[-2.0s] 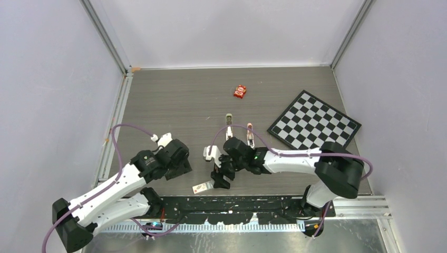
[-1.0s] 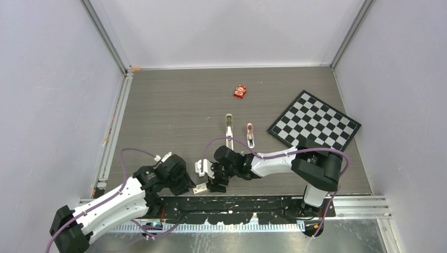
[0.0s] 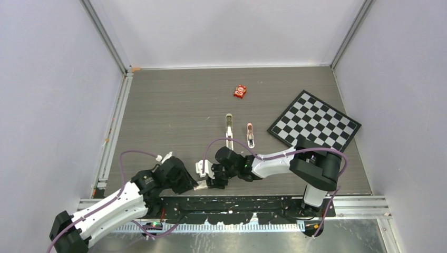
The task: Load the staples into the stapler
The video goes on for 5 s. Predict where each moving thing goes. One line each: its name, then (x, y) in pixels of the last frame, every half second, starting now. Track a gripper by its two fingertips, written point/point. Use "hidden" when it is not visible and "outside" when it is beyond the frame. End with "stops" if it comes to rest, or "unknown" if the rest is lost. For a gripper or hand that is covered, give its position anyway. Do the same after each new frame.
white staple box sleeve: (200, 185) (200, 185) (199, 183) (193, 179) (183, 168) (181, 157) stops
grey inner tray of staples: (207, 185) (207, 184) (209, 184) (211, 182) (213, 179) hidden (207, 164) stops
robot's left gripper: (192, 187)/(197, 184) (193, 184)/(196, 182) (195, 182)/(195, 182) (186, 177)/(186, 177) (176, 165)/(176, 165) (175, 156)/(175, 155) (168, 149)/(180, 140) (167, 145)/(184, 138) stops
robot's right gripper: (209, 187)/(208, 179) (209, 187)/(208, 179) (211, 187)/(210, 180) (213, 186)/(212, 179) (210, 174)/(210, 168) (206, 167)/(210, 155) (217, 172)/(219, 158) (230, 183)/(229, 171) (226, 184)/(225, 173) stops

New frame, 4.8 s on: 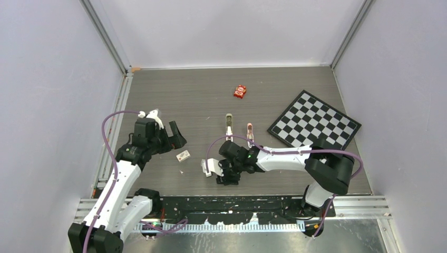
robot's left gripper: (167, 146)/(185, 141) (166, 146)/(185, 140) (166, 146)/(185, 140) (166, 146)/(184, 140) (166, 146)/(184, 140) (165, 146)/(184, 140) (165, 146)/(184, 140) (169, 148)/(187, 143) (171, 146)/(187, 142) (174, 146)/(188, 143) (205, 150)/(217, 154)
robot's right gripper: (225, 184)/(223, 175) (224, 182)/(223, 175) (223, 181)/(222, 174) (228, 177)/(227, 170) (238, 173)/(239, 166) (234, 169)/(239, 159) (236, 167)/(243, 161) (225, 158)/(232, 155) (234, 159)/(241, 158) (241, 163)/(248, 163) (258, 135)/(278, 142)

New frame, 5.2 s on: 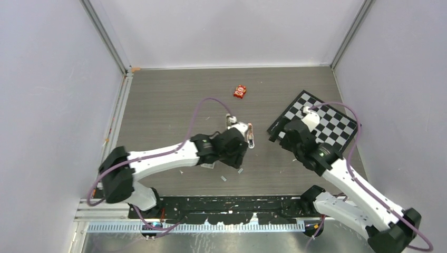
small silver staple strip: (240, 171) (240, 171) (240, 171) hidden hidden (236, 147) (238, 142) stops
robot's left gripper: (230, 156)/(241, 161) (240, 165)/(247, 168) (241, 167)/(245, 169) (241, 167)/(244, 168) (236, 160)/(238, 160) (235, 142)/(237, 141) (236, 138)/(238, 137) (237, 136)/(238, 135) (237, 136)/(238, 135) (238, 135)/(238, 134) (234, 138)/(237, 136)
robot's right gripper: (273, 133)/(292, 141) (289, 136)/(307, 145) (290, 138)/(308, 148) (288, 140)/(306, 149) (268, 146)/(280, 150) (243, 146)/(248, 147) (237, 144)/(238, 144) stops

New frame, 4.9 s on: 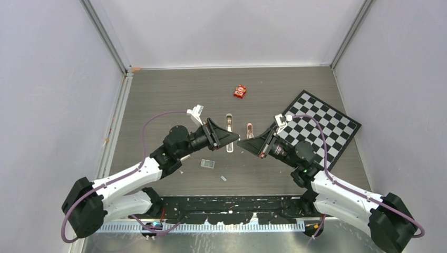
small silver staple strip: (240, 138) (245, 141) hidden hidden hidden (250, 169) (250, 169) (250, 169) hidden hidden hidden
robot's left gripper: (236, 137)/(238, 135) (214, 133)/(227, 132) (173, 130)/(195, 134) (164, 130)/(188, 134) (161, 131)/(184, 136) (159, 132)/(182, 138) (160, 133)/(183, 140) (162, 134)/(185, 142) stops
robot's right gripper: (238, 142)/(238, 142) (243, 146)/(245, 146) (252, 163)/(255, 164) (248, 168)/(252, 169) (245, 169)/(254, 169) (246, 165)/(260, 163) (249, 157)/(259, 159) (249, 164)/(256, 166) (247, 166)/(254, 168) stops

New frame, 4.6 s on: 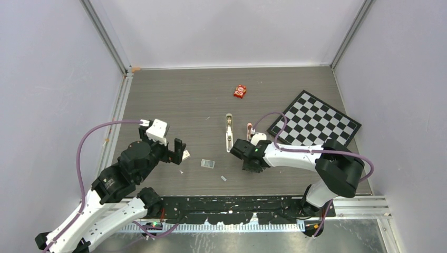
robot's right gripper: (248, 168)/(252, 169) (247, 168)/(251, 168) (246, 165)/(249, 165) (255, 141)/(258, 141) (253, 139)/(256, 138) (250, 138)/(254, 138) stops

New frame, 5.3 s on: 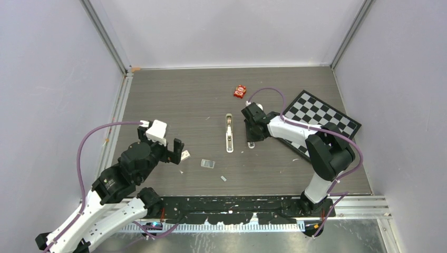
robot's left gripper: (161, 134)/(184, 143) (162, 134)/(184, 143) (162, 134)/(184, 143) (162, 134)/(184, 143) (161, 134)/(184, 143) (161, 134)/(184, 143) (160, 134)/(183, 142) (180, 139)/(199, 146) (207, 124)/(221, 128) (240, 113)/(240, 113) (249, 113)/(249, 113)
robot's right gripper: (249, 140)/(254, 140) (250, 138)/(257, 137) (251, 138)/(258, 138) (251, 137)/(258, 137) (251, 134)/(258, 134) (251, 136)/(258, 136) (253, 138)/(259, 138) (250, 126)/(261, 127) (253, 130)/(261, 131) (253, 139)/(259, 141) (251, 137)/(258, 138)

